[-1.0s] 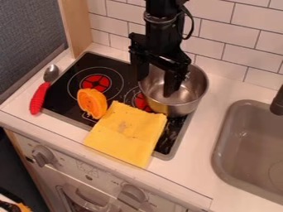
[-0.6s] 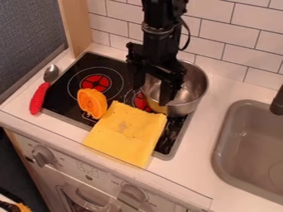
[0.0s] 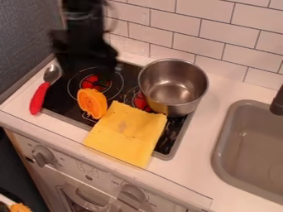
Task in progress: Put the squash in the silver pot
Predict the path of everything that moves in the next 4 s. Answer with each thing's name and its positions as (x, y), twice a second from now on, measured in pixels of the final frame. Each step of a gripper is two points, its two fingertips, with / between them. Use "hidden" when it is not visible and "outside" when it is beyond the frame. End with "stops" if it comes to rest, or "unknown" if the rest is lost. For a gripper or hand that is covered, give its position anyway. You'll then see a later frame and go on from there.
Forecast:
orange squash half: (92, 103) (92, 103) (92, 103) (92, 103) (92, 103) (91, 104) (89, 105) (93, 100) (120, 70)
black robot gripper: (68, 78)/(104, 85) (48, 104)/(84, 105) (46, 97)/(84, 96) (48, 93)/(86, 90) (56, 100)/(94, 98) (64, 108)/(102, 107) (70, 114)/(99, 117) (81, 112)/(100, 118) (111, 80)/(129, 85)

